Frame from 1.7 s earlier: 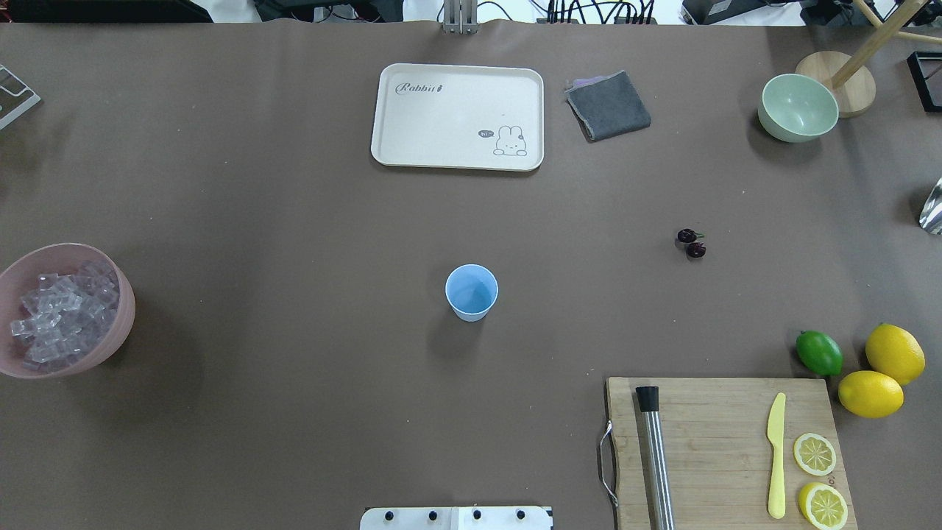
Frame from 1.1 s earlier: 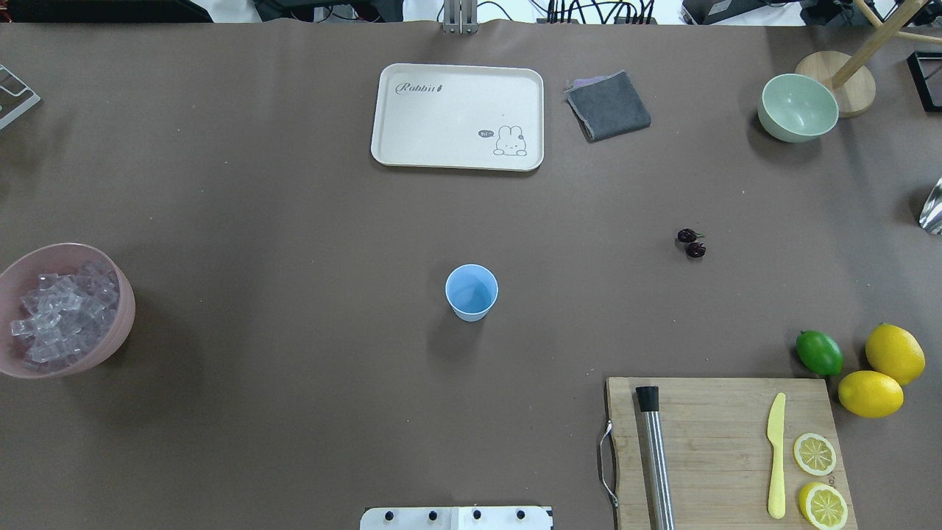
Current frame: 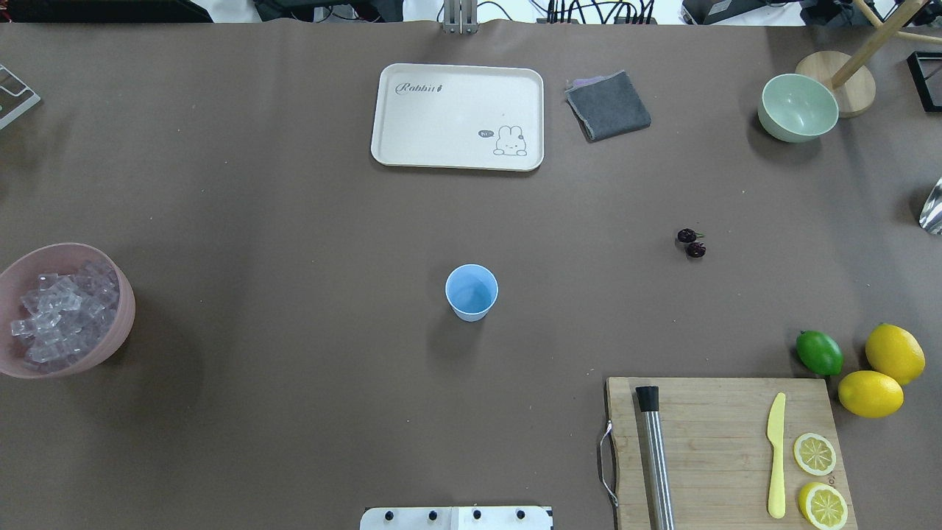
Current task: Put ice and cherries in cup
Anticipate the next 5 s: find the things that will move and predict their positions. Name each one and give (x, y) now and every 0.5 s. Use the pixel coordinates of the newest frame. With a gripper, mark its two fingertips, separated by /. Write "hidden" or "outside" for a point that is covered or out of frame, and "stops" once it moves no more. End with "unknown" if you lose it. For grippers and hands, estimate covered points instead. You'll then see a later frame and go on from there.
robot's left gripper: outside outside outside outside outside outside outside/(38, 236) (34, 264)/(86, 275) (24, 286)/(75, 298) (27, 292)/(78, 304) (30, 291)/(80, 302)

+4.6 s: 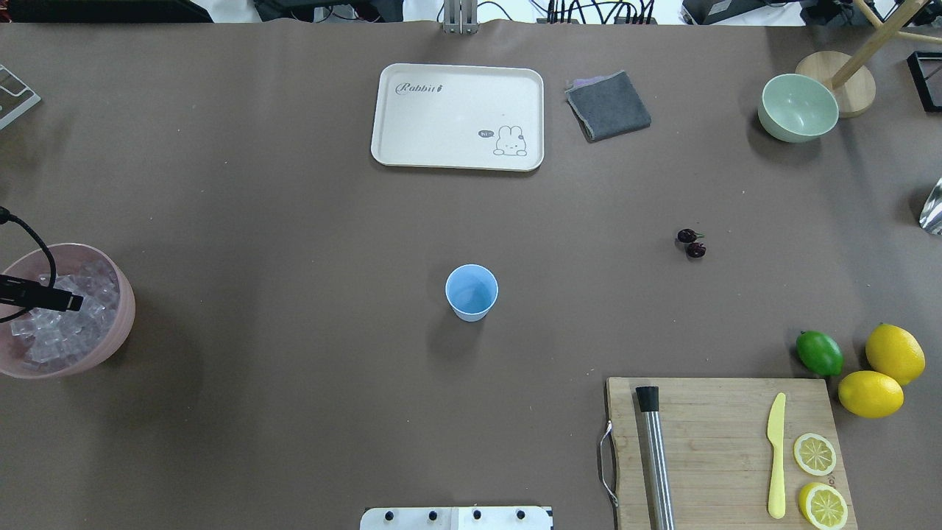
clear ice cube: (62, 302) (62, 302) (62, 302) (62, 302) (62, 302) (61, 303) (60, 304) (58, 303) (52, 295) (74, 258) (186, 225)
robot's left gripper: (28, 292)/(79, 304) (31, 290)/(81, 302) (36, 291)/(82, 301) (34, 291)/(81, 302) (33, 293)/(80, 303) (45, 295)/(76, 302) (48, 295)/(76, 301) (49, 293)/(75, 299) (42, 284)/(67, 289) (51, 243)/(77, 247) (180, 214)/(205, 214)

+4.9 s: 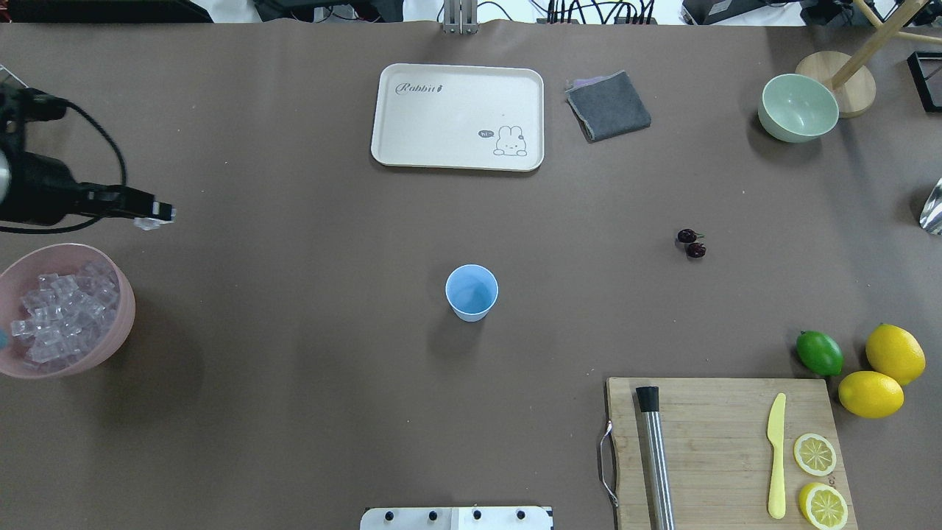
clear ice cube: (150, 221) (314, 240) (407, 252) (436, 255) (455, 260) (468, 271) (472, 291) stops
robot's left gripper: (142, 213)/(167, 214) (324, 227)/(352, 227) (404, 244)/(433, 245) (432, 246)/(460, 246) (454, 249)/(483, 248) (463, 253)/(492, 253) (460, 259)/(498, 259) (442, 261)/(499, 261) (334, 238)/(393, 246) (145, 195)/(205, 215) (13, 226)/(72, 243)

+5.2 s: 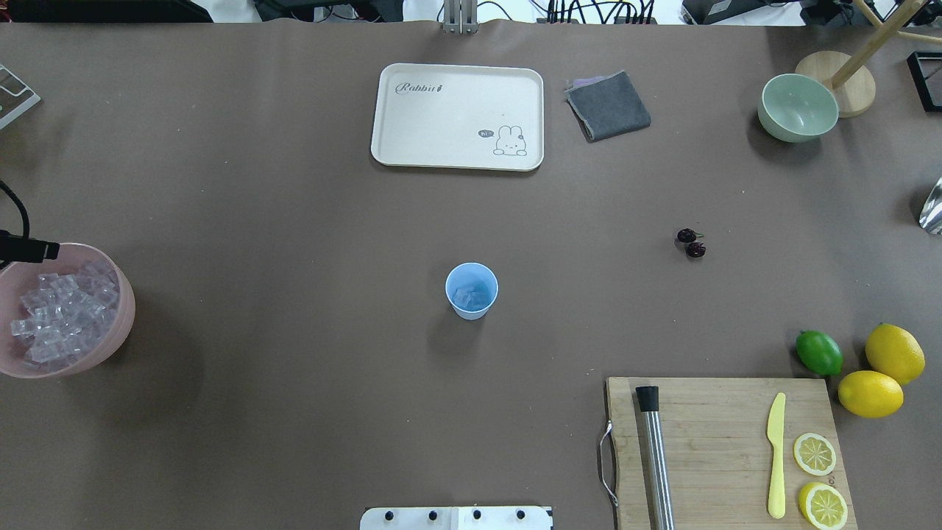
robot's left gripper: outside/(55, 251) outside/(46, 275) (2, 264)/(38, 305) outside/(11, 331) outside/(12, 334) outside/(18, 338) (8, 310)/(28, 346) (11, 314)/(29, 345) (15, 319)/(28, 342) stops

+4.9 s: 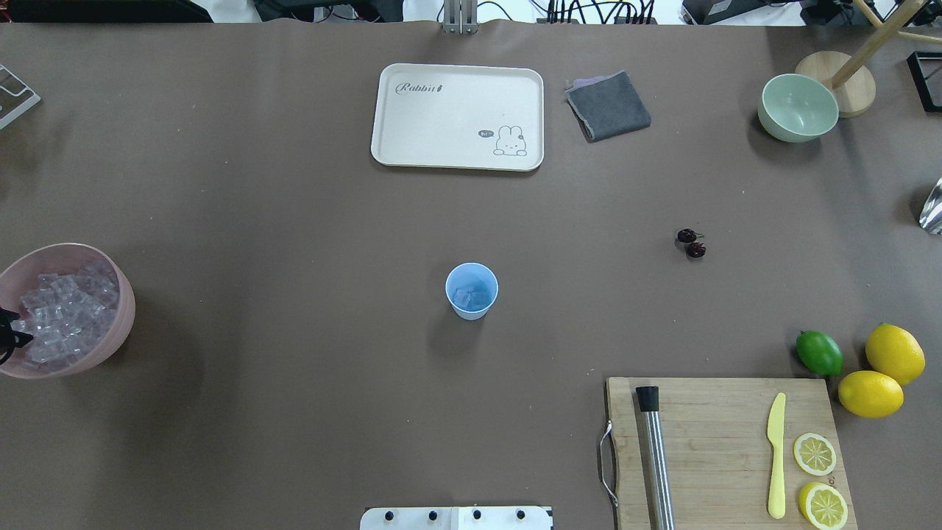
clear ice cube: (22, 328) hidden hidden hidden hidden hidden (306, 142) (422, 213) (464, 260) (476, 267) (477, 296)
robot's left gripper: (14, 321)/(27, 342) (19, 324)/(26, 337) (8, 317)/(15, 331) outside (30, 182)/(42, 192) (154, 133)/(168, 139) (309, 152)/(325, 156) (413, 222)/(430, 225) (459, 266)/(476, 269) (464, 270)/(483, 273) (452, 268)/(491, 275)

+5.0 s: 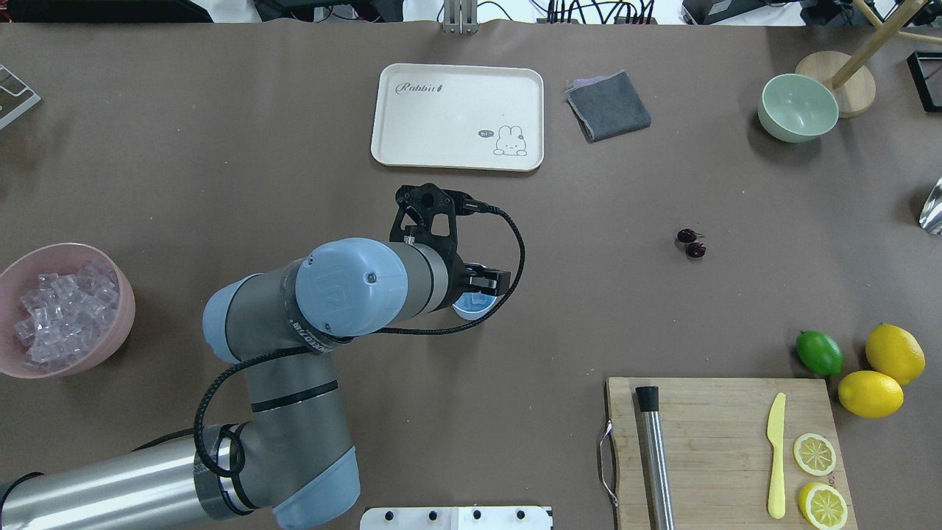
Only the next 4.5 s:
robot's left gripper: (449, 268)/(492, 275) (371, 185)/(432, 198) (222, 84)/(285, 98) (92, 18)/(163, 33) (65, 4)/(139, 19) (67, 1)/(142, 17) outside/(144, 14) outside/(143, 13) outside/(139, 8) outside/(138, 7)
robot's right gripper: outside outside (827, 107)/(883, 108) (722, 181)/(774, 171) (689, 224)/(737, 210) (687, 234)/(731, 220) (677, 248)/(717, 235) (678, 254)/(713, 243) (688, 255)/(701, 250) (687, 244)/(694, 242)

